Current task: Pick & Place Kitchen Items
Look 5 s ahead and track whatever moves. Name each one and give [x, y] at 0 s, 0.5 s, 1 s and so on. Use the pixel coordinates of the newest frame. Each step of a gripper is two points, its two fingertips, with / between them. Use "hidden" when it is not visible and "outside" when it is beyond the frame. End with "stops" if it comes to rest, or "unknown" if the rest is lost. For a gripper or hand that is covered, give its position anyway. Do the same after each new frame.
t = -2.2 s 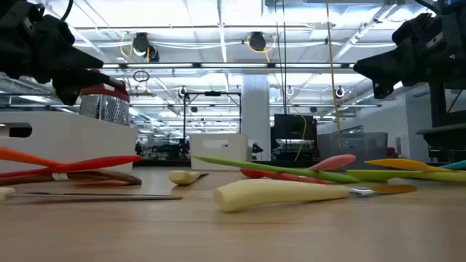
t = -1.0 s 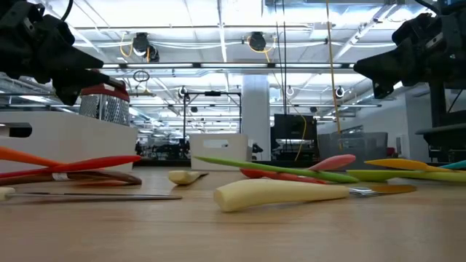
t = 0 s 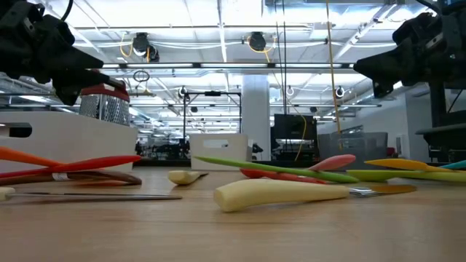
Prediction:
robot's right gripper: [359, 93]/[357, 95] [359, 93]/[357, 95] [358, 93]/[356, 96] [354, 95]/[353, 98] [353, 60]/[352, 64] [353, 53]/[351, 56] [335, 61]/[334, 61] [349, 70]/[349, 70] [423, 99]/[423, 99] [445, 95]/[451, 105] outside

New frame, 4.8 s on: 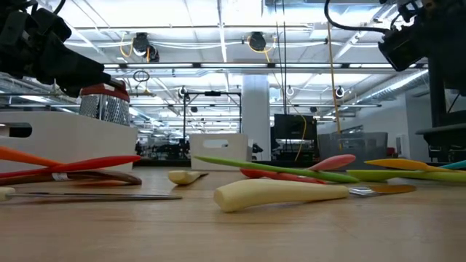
robot's right gripper: [457, 89]/outside [463, 105]/outside [447, 100]/outside [461, 136]/outside [461, 147]/outside [457, 162]/outside outside [463, 172]/outside [464, 182]/outside outside outside

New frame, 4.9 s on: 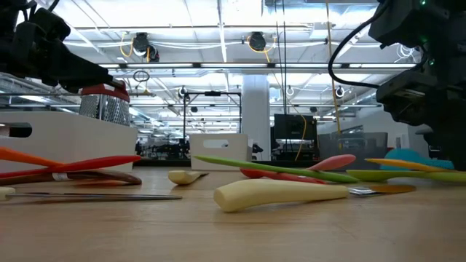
teal silicone spatula: [443, 164] [443, 154] [436, 134] [390, 71] [341, 62] [339, 81] [336, 101] [340, 116] [344, 119] [344, 119] [341, 130]
robot's right gripper: outside outside outside [376, 87]/[377, 89] [339, 73]/[339, 74] [333, 78]/[334, 79] [334, 107]/[335, 107] [339, 123]/[339, 124] [343, 122]/[344, 123] [343, 121]/[346, 128] [342, 117]/[344, 123]

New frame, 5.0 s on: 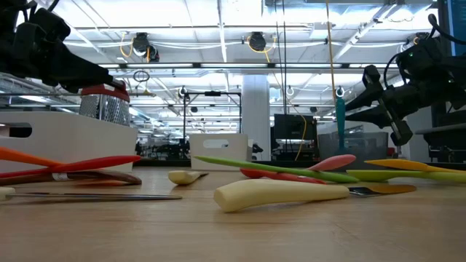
robot's right gripper: [342, 117]/[344, 123] [336, 93]/[337, 100] [346, 42]/[344, 51] outside/[348, 6] outside [356, 47]/[348, 57] [415, 101]/[405, 108] [426, 96]/[417, 106] [442, 117]/[422, 130] outside/[444, 165] outside/[457, 183]

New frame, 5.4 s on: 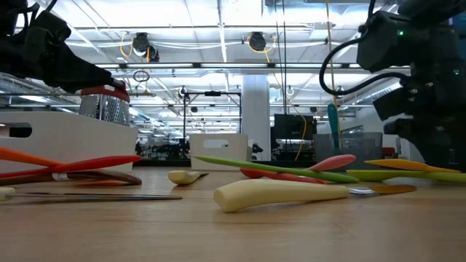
yellow-orange silicone brush: [412, 166] [399, 168] [402, 163] [403, 132] [365, 88] [318, 42] [327, 53] [345, 76] [345, 95] [343, 117] [341, 134]
robot's right gripper: outside/[454, 201] outside outside/[464, 195] [460, 164]/[456, 165] [370, 80]/[370, 84] [313, 50]/[314, 53] [329, 64]/[331, 66] [341, 81]/[343, 83] [339, 98]/[341, 100] [338, 112]/[342, 115] [336, 117]/[340, 121]

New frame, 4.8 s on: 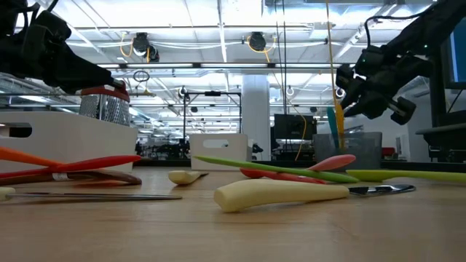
robot's left gripper: [114, 80]/[111, 74] [114, 80]/[111, 74] [114, 80]/[111, 74] [114, 80]/[111, 74] [114, 80]/[111, 74] [114, 80]/[111, 74] [114, 80]/[111, 75] [116, 62]/[113, 49] [115, 45]/[112, 29] [121, 42]/[118, 27] [124, 49]/[123, 35]
robot's right gripper: [338, 118]/[343, 122] [331, 103]/[333, 105] [334, 66]/[334, 66] [339, 51]/[339, 51] [339, 49]/[339, 49] [343, 34]/[343, 35] [358, 20]/[358, 20] [351, 58]/[351, 58] [343, 78]/[343, 78] [341, 88]/[341, 88] [345, 77]/[345, 77]

